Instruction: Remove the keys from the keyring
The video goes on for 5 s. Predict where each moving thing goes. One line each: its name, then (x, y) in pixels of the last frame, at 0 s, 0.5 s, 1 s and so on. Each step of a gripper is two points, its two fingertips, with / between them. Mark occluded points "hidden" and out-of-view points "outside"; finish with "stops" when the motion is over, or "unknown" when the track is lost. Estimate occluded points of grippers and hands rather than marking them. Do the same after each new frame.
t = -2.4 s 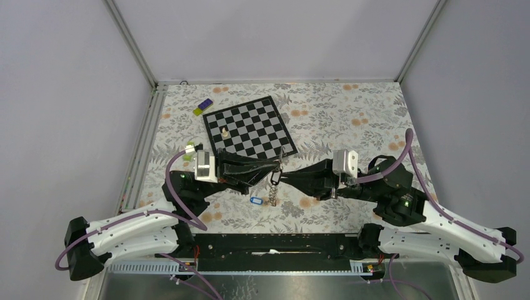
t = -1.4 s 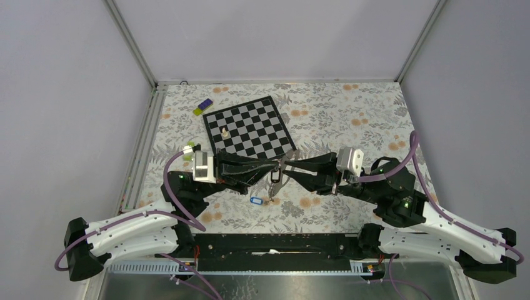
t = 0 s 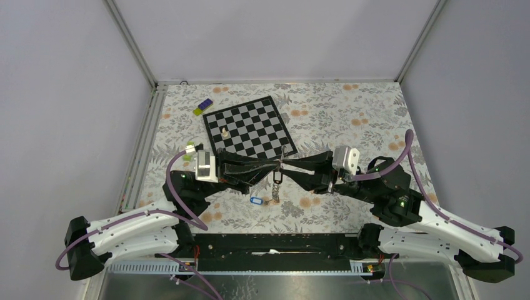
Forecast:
large flat metal keyring holder: (279, 175) (281, 174) (285, 179) (286, 179) (289, 178) (295, 188) (294, 185) (293, 181) (291, 176) (289, 173) (287, 172)
key with black tag: (278, 174) (278, 174) (286, 178) (285, 179) (284, 180) (290, 190) (290, 188) (290, 184) (290, 178) (290, 174) (289, 172)
robot's left gripper: (279, 162)/(279, 162) (278, 163)/(278, 163) (279, 166)/(279, 166) (281, 168)/(281, 168) (284, 171)/(284, 171) (285, 177)/(285, 178) (286, 178)/(286, 179) (286, 174)/(286, 174) (284, 167)/(284, 167) (283, 163)/(283, 163) (283, 162)/(283, 163)
robot's right gripper: (280, 168)/(282, 161) (283, 164)/(283, 164) (288, 167)/(288, 167) (290, 170)/(290, 170) (290, 170)/(290, 170) (296, 181)/(296, 181) (297, 182)/(297, 182) (295, 173)/(295, 173) (296, 164)/(296, 164) (294, 156)/(294, 156) (289, 155)/(289, 155)

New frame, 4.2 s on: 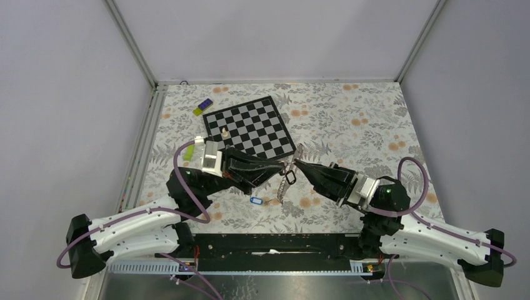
large flat metal keyring holder: (291, 173) (288, 172) (285, 172) (286, 173) (288, 177) (287, 175) (285, 172) (282, 164) (278, 166) stops
key with black tag: (291, 175) (290, 173) (288, 171) (289, 173) (289, 179) (285, 173) (282, 164) (278, 163) stops
robot's left gripper: (284, 165)/(284, 165) (283, 163)/(283, 163) (282, 163)/(282, 163) (283, 165)/(283, 165) (282, 163)/(282, 163) (283, 162)/(283, 162) (281, 157)/(281, 157) (277, 148)/(277, 148) stops
robot's right gripper: (295, 159)/(295, 159) (292, 155)/(292, 155) (287, 156)/(287, 156) (286, 159)/(286, 159) (289, 171)/(289, 171) (287, 182)/(289, 174) (292, 164)/(294, 159) (283, 166)/(284, 162) (280, 160)/(283, 156) stops

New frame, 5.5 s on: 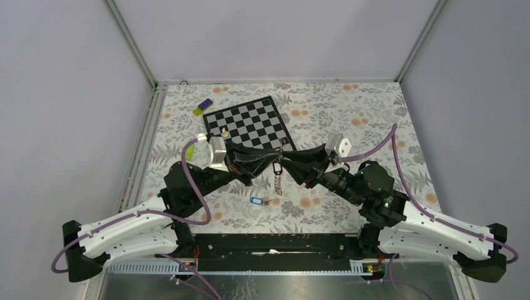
large flat metal keyring holder: (280, 166) (279, 167) (278, 167) (280, 167) (287, 169) (291, 172) (294, 173) (297, 175) (296, 177) (293, 176) (283, 174)
key with black tag: (277, 166) (277, 165) (277, 165) (278, 163) (284, 167) (286, 169) (292, 172) (295, 174) (294, 176) (287, 173) (287, 174)
robot's left gripper: (280, 152)/(280, 152) (280, 152)/(280, 152) (281, 152)/(281, 153) (281, 152)/(281, 152) (284, 156)/(284, 157) (287, 158)/(287, 158) (289, 161)/(289, 161) (291, 164)/(291, 164) (291, 166)/(291, 167) (287, 162)/(287, 162) (288, 162)/(288, 162)
robot's right gripper: (279, 159)/(282, 153) (280, 158)/(284, 152) (280, 158)/(283, 153) (283, 154)/(283, 154) (291, 158)/(291, 158) (291, 162)/(291, 162) (295, 165)/(295, 165) (299, 167)/(299, 167) (299, 170)/(299, 170) (306, 173)/(310, 165) (291, 173)/(293, 167)

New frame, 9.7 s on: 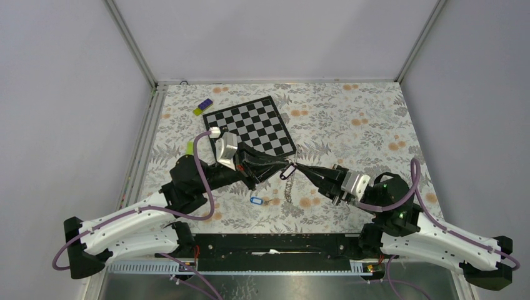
robot's right gripper: (295, 164)/(295, 164) (298, 166)/(298, 165) (311, 164)/(315, 157) (299, 168)/(301, 163) (292, 183)/(294, 176) (291, 177)/(294, 169) (287, 174)/(290, 167) (287, 171)/(288, 167) (289, 168)/(289, 168) (292, 168)/(292, 168) (298, 167)/(298, 167)

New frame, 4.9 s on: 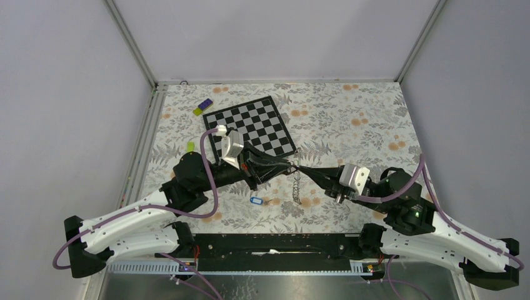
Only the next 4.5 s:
key with black tag: (291, 170) (293, 170) (296, 171) (302, 171) (302, 170) (299, 170) (300, 172) (300, 174) (299, 174) (298, 181)

